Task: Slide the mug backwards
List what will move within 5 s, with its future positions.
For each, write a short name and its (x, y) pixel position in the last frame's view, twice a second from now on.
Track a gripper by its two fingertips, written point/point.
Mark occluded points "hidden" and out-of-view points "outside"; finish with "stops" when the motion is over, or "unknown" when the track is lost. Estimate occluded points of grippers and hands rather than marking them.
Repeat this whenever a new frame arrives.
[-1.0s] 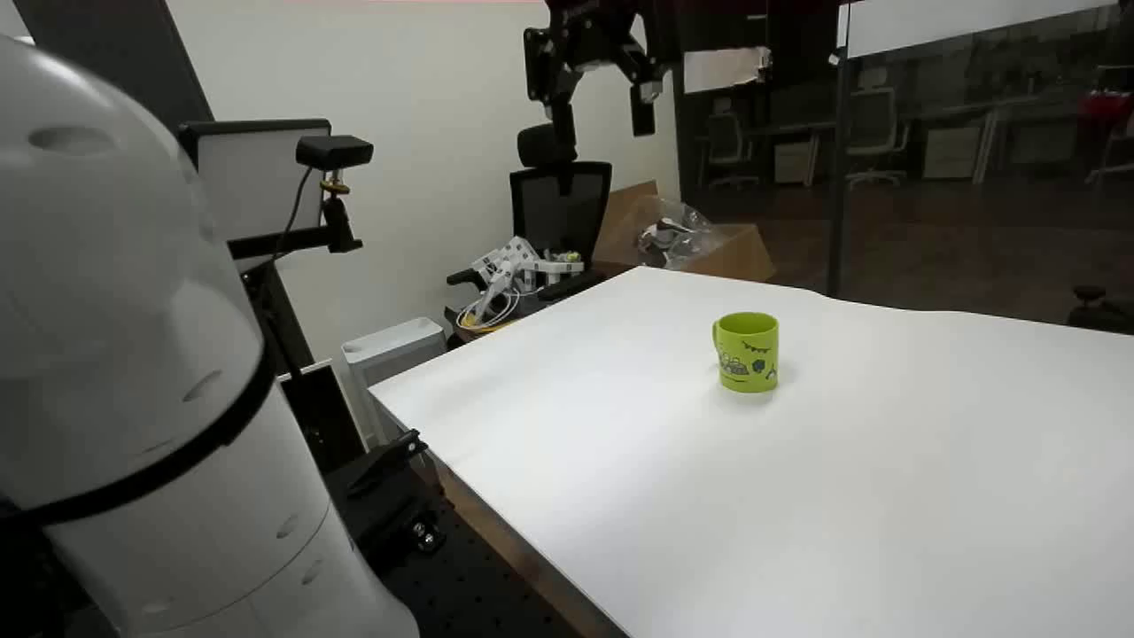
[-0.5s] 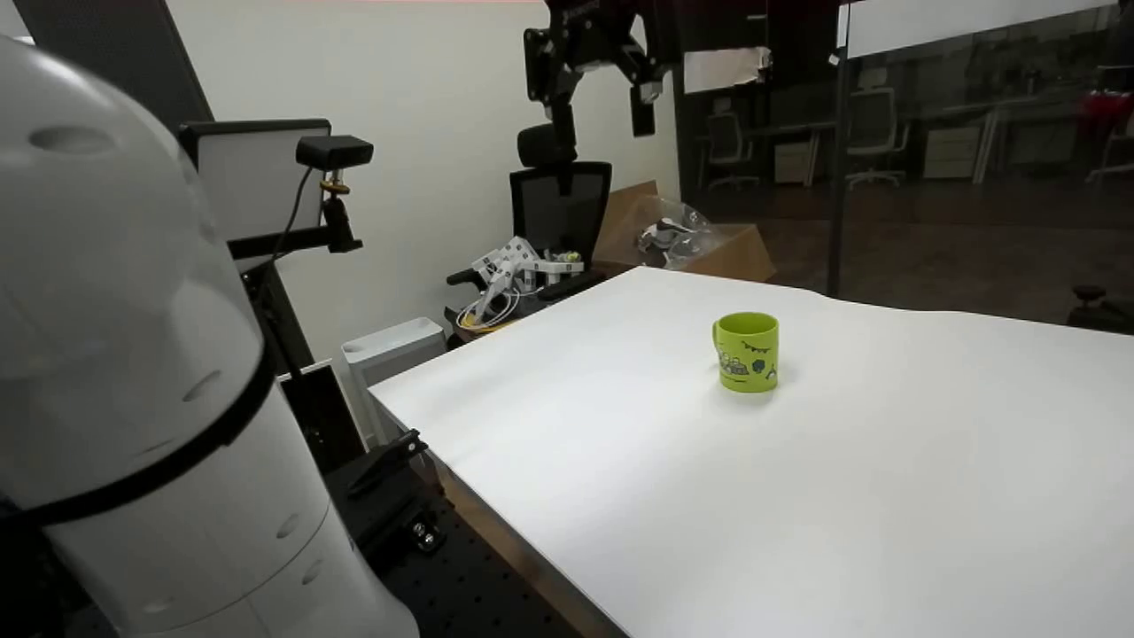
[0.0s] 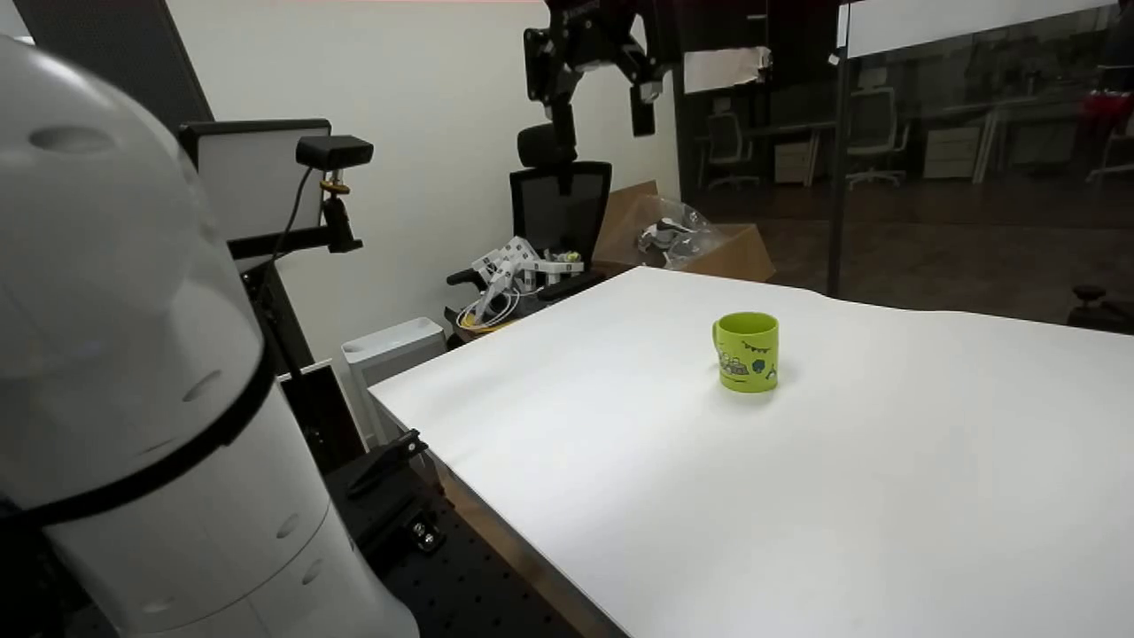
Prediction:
gripper: (644, 134)/(572, 145) (667, 146)/(596, 155) (762, 217)/(695, 216) (775, 240)/(710, 237) (787, 283)/(723, 278) (806, 316)/(743, 309) (807, 322)/(747, 313) (812, 337)/(755, 328) (799, 339)/(768, 334) (783, 334)/(777, 333) (781, 334)/(775, 333)

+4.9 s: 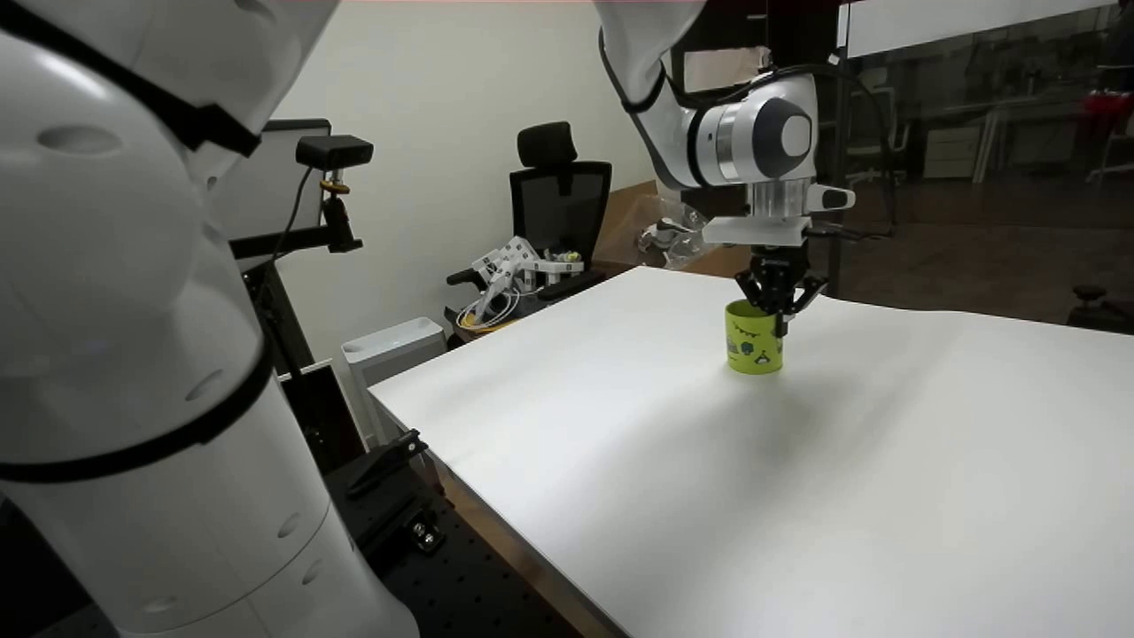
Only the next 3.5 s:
green patterned mug: (755, 337) (753, 338) (730, 354) (705, 374) (699, 377) stops
gripper: (781, 334)/(776, 333) (781, 335)/(775, 333) (755, 351)/(749, 350) (732, 374)/(726, 372) (734, 382)/(728, 380) (717, 388)/(712, 384) (739, 390)/(714, 370) (744, 356)/(699, 327)

